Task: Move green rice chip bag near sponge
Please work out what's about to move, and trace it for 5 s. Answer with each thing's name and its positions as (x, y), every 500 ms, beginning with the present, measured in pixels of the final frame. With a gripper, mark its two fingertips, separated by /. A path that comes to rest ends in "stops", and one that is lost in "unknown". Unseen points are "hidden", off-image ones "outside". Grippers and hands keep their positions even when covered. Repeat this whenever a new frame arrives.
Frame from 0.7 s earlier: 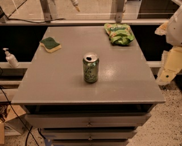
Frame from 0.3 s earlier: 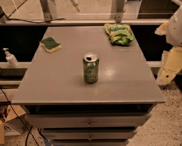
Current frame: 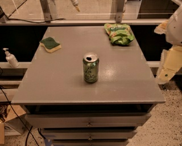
robot gripper with yellow fingers: (159, 82)/(155, 31) (149, 73)/(150, 28) (144, 71)/(148, 28) (140, 70)/(145, 28) (126, 60)/(137, 24) (119, 50)/(134, 22) (116, 45)/(134, 21) (115, 44)/(134, 22) (113, 45)/(132, 25) (110, 42)/(128, 26) (111, 38)/(127, 25)

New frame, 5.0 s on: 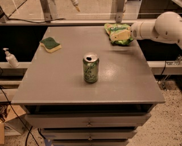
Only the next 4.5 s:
green rice chip bag: (119, 34) (119, 34) (118, 33) (116, 32) (105, 32) (91, 33) (76, 33) (68, 38) stops
robot gripper with yellow fingers: (111, 38)/(127, 25) (112, 37)/(126, 26) (112, 36)/(123, 28) (111, 35)/(119, 29) (103, 35)/(109, 29) (90, 36)/(95, 29) (77, 36)/(82, 28) (70, 41)/(74, 32) (69, 43)/(74, 33) (67, 45)/(73, 33)

